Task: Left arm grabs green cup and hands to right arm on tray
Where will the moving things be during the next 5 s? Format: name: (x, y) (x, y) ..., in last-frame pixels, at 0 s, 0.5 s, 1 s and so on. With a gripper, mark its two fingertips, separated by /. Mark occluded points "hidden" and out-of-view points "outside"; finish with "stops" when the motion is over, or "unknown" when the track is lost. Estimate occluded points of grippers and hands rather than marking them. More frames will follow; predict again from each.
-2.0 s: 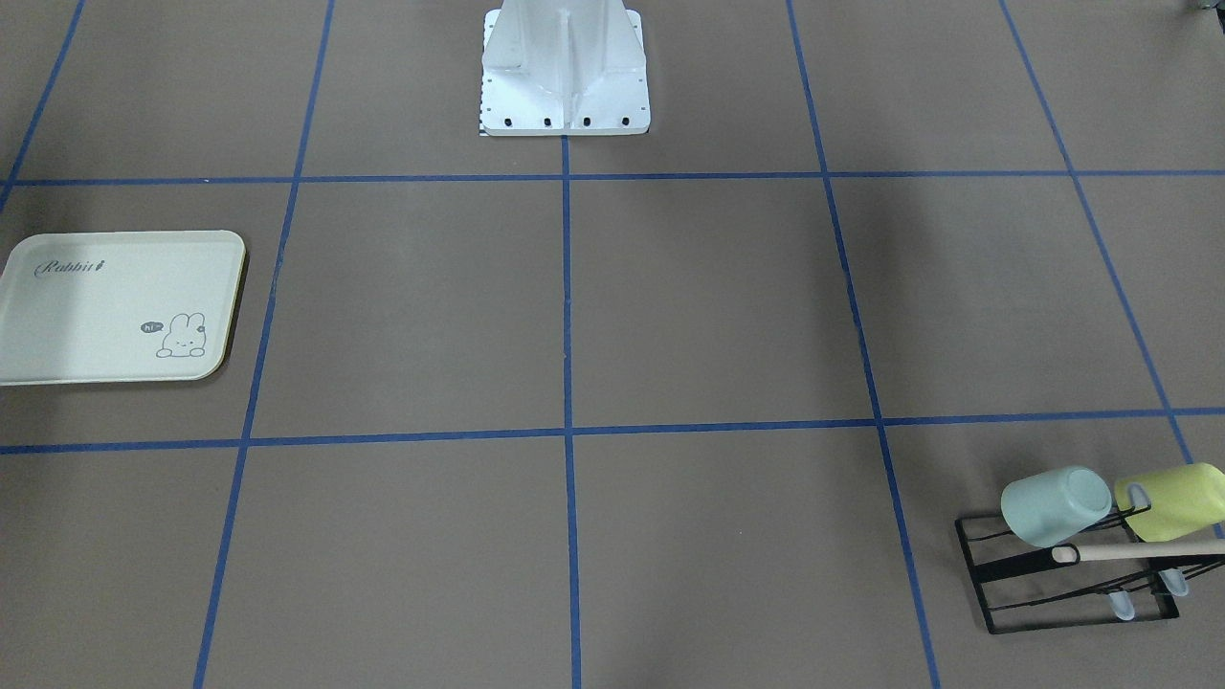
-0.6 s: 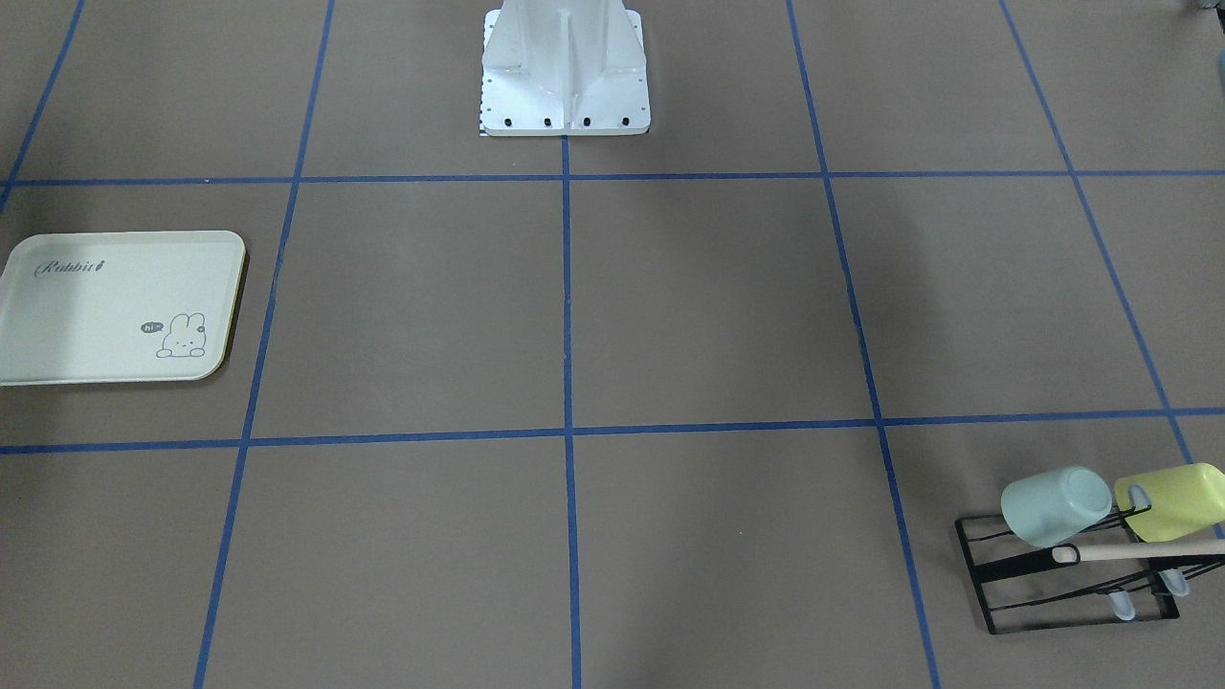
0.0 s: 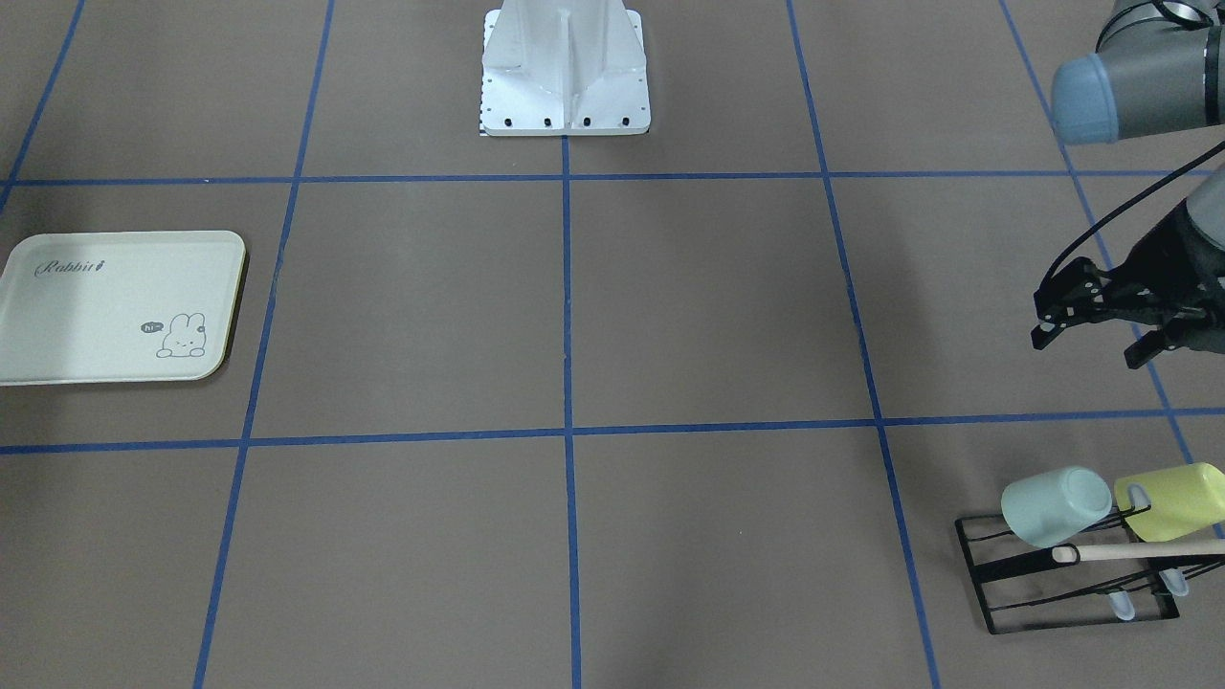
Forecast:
robot's left gripper: (1126, 361)/(1038, 343) (1097, 407)/(1019, 408) (1132, 440)/(1058, 454) (1102, 458)/(1034, 475) (1098, 459)/(1030, 475) (1095, 465)/(1027, 482) (1098, 474)/(1030, 491) (1115, 485)/(1047, 504) (1117, 494)/(1048, 514) (1113, 497)/(1051, 515) (1118, 506)/(1070, 520)

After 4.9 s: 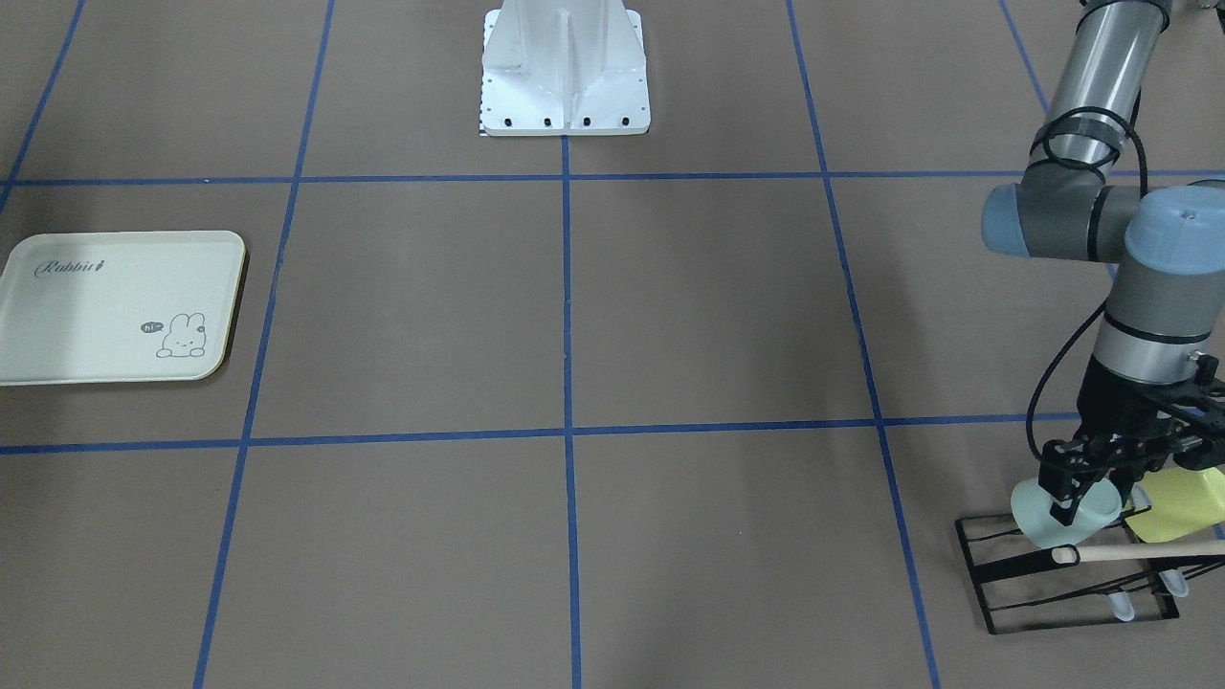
pale green cup: (1066, 507) (1075, 496) (1084, 486) (1107, 463) (1135, 436) (1059, 375) (931, 298) (803, 221) (714, 168) (636, 122) (589, 90)
robot's left gripper: (1111, 504)/(1064, 518) (1137, 508)/(1088, 522) (1133, 494)/(1085, 506) (1165, 443)/(1114, 455) (1202, 416)/(1147, 430) (1183, 416)/(1139, 435) (1040, 363)/(1025, 382) (854, 227)/(844, 244) (702, 147)/(686, 165) (642, 112)/(624, 132) (632, 98)/(616, 122)
robot's right gripper: outside outside outside outside outside (75, 416)/outside (247, 332)/(208, 365) (384, 205)/(368, 256) (489, 126)/(474, 187) (525, 72)/(518, 140) (521, 54)/(520, 128)

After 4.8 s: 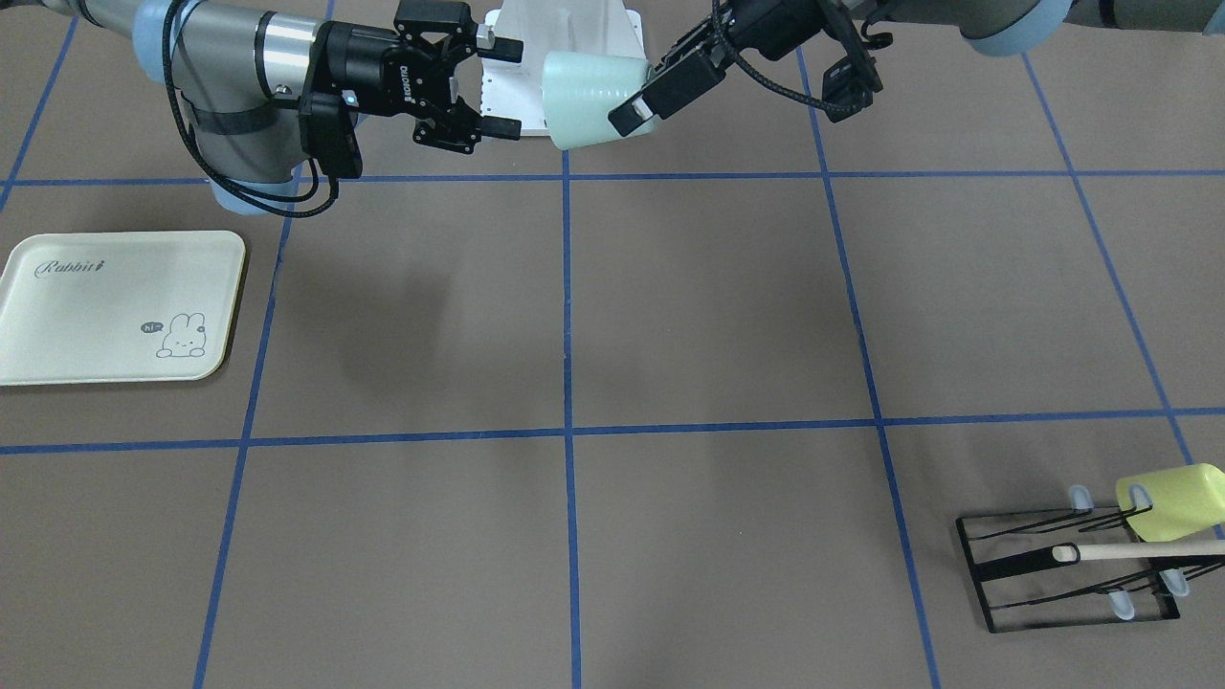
pale green cup: (595, 98) (582, 82) (569, 67) (557, 54) stops
robot's left gripper: (635, 104)/(618, 127) (626, 90)/(610, 114) (607, 73)/(591, 99) (596, 64)/(579, 91) stops
robot's right gripper: (523, 56)/(520, 128) (520, 56)/(519, 130) (520, 57)/(520, 131) (525, 58)/(525, 128) (536, 61)/(535, 121) (540, 65)/(539, 119) (544, 72)/(543, 116) (547, 81)/(546, 108) stops

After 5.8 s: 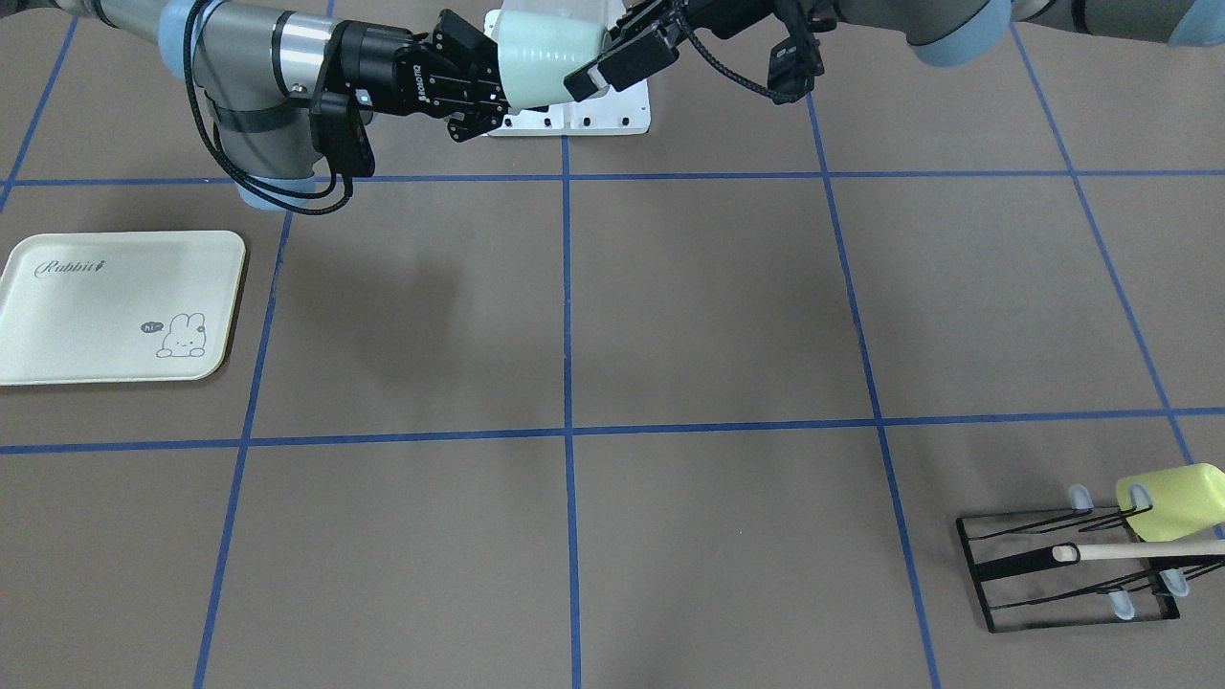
pale green cup: (551, 54) (541, 99) (531, 145) (513, 196) (428, 285) (343, 374) (266, 431) (215, 380) (164, 330) (125, 296) (109, 293)
robot's left gripper: (590, 65)/(573, 92) (598, 49)/(573, 83) (600, 49)/(576, 83) (604, 53)/(579, 85) (613, 87)/(578, 105) (650, 169)/(601, 165) (743, 264)/(685, 252) (871, 301)/(802, 291) (991, 280)/(909, 274) (1028, 281)/(944, 277) (1099, 275)/(1014, 269)
robot's right gripper: (549, 92)/(549, 101) (549, 96)/(549, 98) (543, 111)/(543, 113) (492, 220)/(492, 221) (400, 349)/(399, 350) (314, 419)/(312, 421) (221, 445)/(218, 446) (123, 386)/(120, 387) (63, 319)/(60, 319) (97, 293)/(95, 294) (74, 297)/(72, 298)

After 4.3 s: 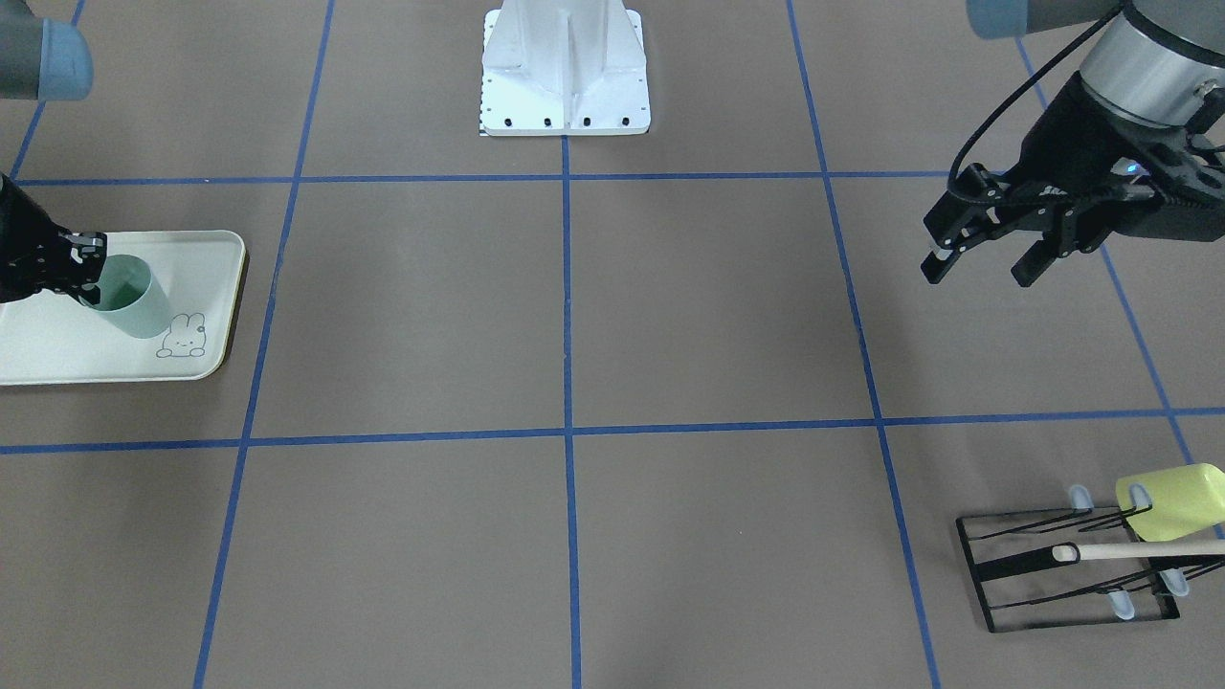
pale green cup: (130, 297) (114, 294) (105, 296) (100, 302) stops
robot's left gripper: (1015, 280)/(931, 275) (1076, 279)/(992, 274) (1127, 271)/(1041, 264) (1174, 270)/(1085, 263) (1207, 272)/(1116, 264) outside/(1194, 244) outside outside outside outside outside
robot's right gripper: (92, 299)/(90, 300) (84, 295)/(81, 296) (66, 302)/(62, 303) (67, 299)/(27, 311) (14, 284)/outside outside outside outside outside outside outside

